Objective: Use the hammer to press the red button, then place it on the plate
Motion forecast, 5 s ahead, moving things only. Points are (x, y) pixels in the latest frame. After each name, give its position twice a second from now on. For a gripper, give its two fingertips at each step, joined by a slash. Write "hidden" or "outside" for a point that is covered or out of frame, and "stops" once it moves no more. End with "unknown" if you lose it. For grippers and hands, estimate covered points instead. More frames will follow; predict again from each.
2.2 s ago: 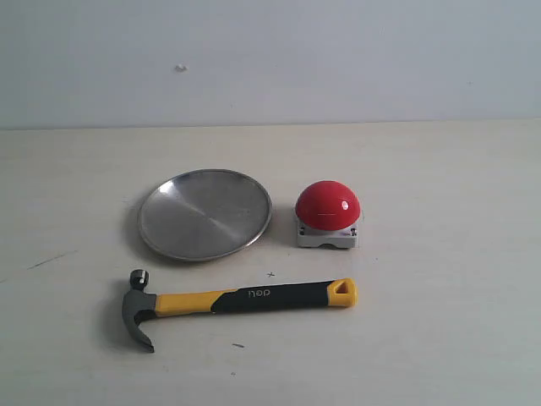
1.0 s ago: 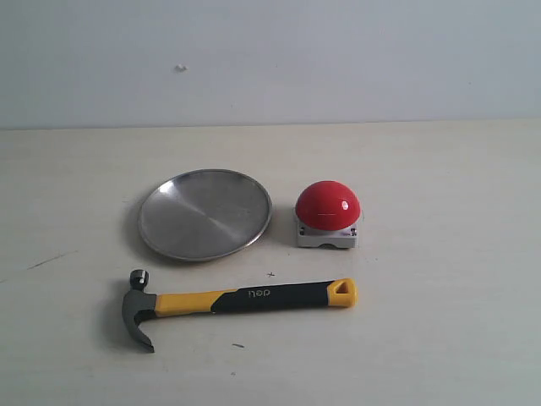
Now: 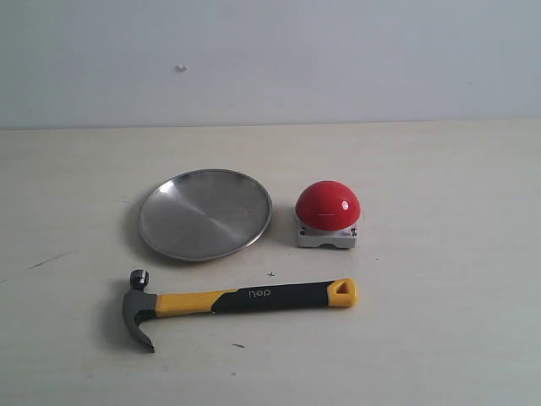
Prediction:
robot's right gripper: outside outside outside outside (465, 178)/(465, 178) (311, 187)/(311, 187) (235, 282)/(235, 281) (194, 297)/(194, 296) (179, 291)/(182, 266) (181, 305)/(187, 267) (179, 317)/(185, 279)

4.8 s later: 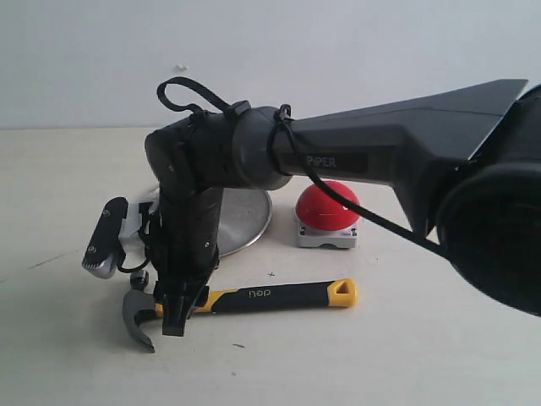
yellow and black claw hammer: (232, 303) (232, 303) (226, 297) (221, 291) (217, 284) (222, 273) (234, 262) (275, 250) (289, 220) (286, 198) (279, 201)
robot's left gripper: outside outside outside outside outside outside outside outside outside outside (108, 168)/(110, 169)
robot's right gripper: (182, 316)/(188, 280) (182, 322)/(187, 285) (187, 322)/(190, 297) (173, 326)/(179, 304) (154, 269)/(169, 250) (148, 242)/(170, 226) (198, 198)/(226, 190) (266, 189)/(294, 186) (285, 142)/(311, 145) (288, 127)/(314, 130) (270, 135)/(297, 138)

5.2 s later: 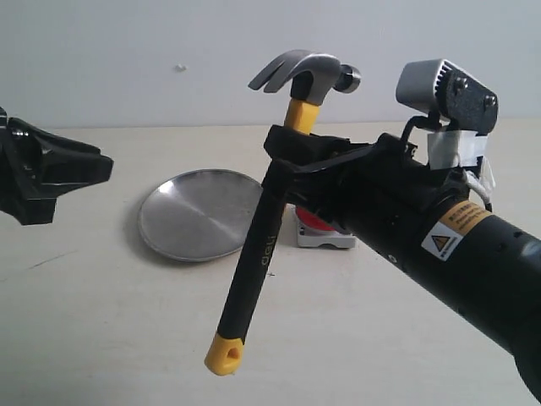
yellow and black claw hammer: (276, 202) (281, 205) (286, 202) (288, 197) (289, 195) (289, 195) (289, 195) (308, 182) (307, 184) (300, 191) (298, 194)
robot's left gripper: (98, 156)/(113, 170) (8, 226)/(14, 229) (144, 218)/(147, 219) (144, 215)/(147, 216) (144, 215)/(147, 216) (144, 215)/(147, 216) (144, 215)/(147, 216) (142, 210)/(145, 212) (161, 232)/(163, 234) (203, 228)/(203, 229) (178, 247)/(198, 272)
robot's right gripper: (270, 134)/(296, 139) (269, 141)/(296, 143) (287, 134)/(312, 141) (289, 129)/(314, 136) (289, 129)/(314, 136) (289, 129)/(314, 136) (289, 129)/(314, 136) (313, 117)/(337, 128) (318, 123)/(340, 137) (313, 132)/(335, 146) (313, 132)/(335, 146)

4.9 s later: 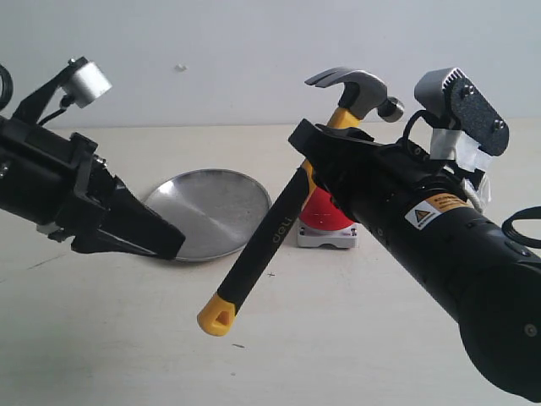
yellow and black claw hammer: (298, 193) (297, 199) (297, 199) (297, 199) (295, 203) (297, 202) (301, 205) (306, 217) (310, 208) (304, 196) (292, 184)
robot's left gripper: (164, 235)/(183, 254) (224, 244)/(253, 276) (244, 264)/(273, 292) (255, 284)/(283, 313) (264, 287)/(285, 310) (270, 292)/(281, 305) (274, 283)/(286, 296) (282, 269)/(294, 281) (283, 267)/(296, 278) (282, 255)/(296, 264) (274, 240)/(289, 246)
robot's right gripper: (313, 132)/(335, 146) (311, 137)/(333, 151) (311, 138)/(333, 152) (311, 138)/(333, 152) (309, 143)/(331, 156) (312, 144)/(334, 158) (316, 145)/(347, 167) (317, 154)/(350, 174) (341, 139)/(357, 146) (535, 165)/(535, 165) outside

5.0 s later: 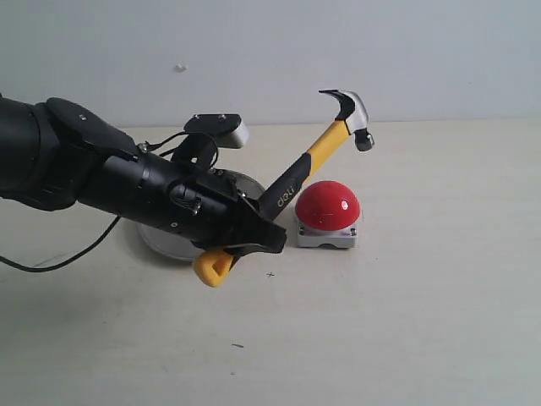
yellow and black claw hammer: (291, 184) (229, 182) (177, 179) (267, 156) (266, 161) (275, 134) (259, 221) (224, 167) (196, 134) (189, 158) (182, 181)
robot's left gripper: (273, 239)/(289, 244) (261, 234)/(276, 243) (133, 215)/(148, 229) (232, 197)/(251, 210) (236, 230)/(255, 242) (250, 133)/(271, 144) (239, 282)/(256, 293) (237, 129)/(259, 135) (166, 187)/(185, 187) (188, 183)/(203, 177) (187, 224)/(202, 217)

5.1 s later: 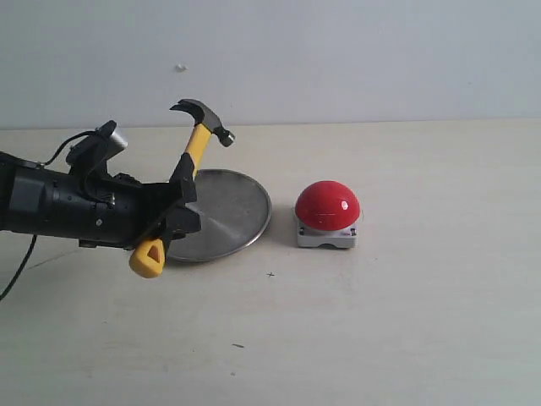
yellow and black claw hammer: (181, 184) (187, 179) (190, 192) (192, 196) (197, 195) (198, 197) (212, 197) (222, 195) stops
robot's left gripper: (186, 225)/(201, 219) (199, 226)/(212, 216) (199, 232)/(212, 222) (202, 231)/(214, 221) (207, 231)/(220, 221) (207, 232)/(221, 221) (205, 235)/(229, 214) (201, 202)/(202, 201) (134, 133)/(135, 133) outside outside

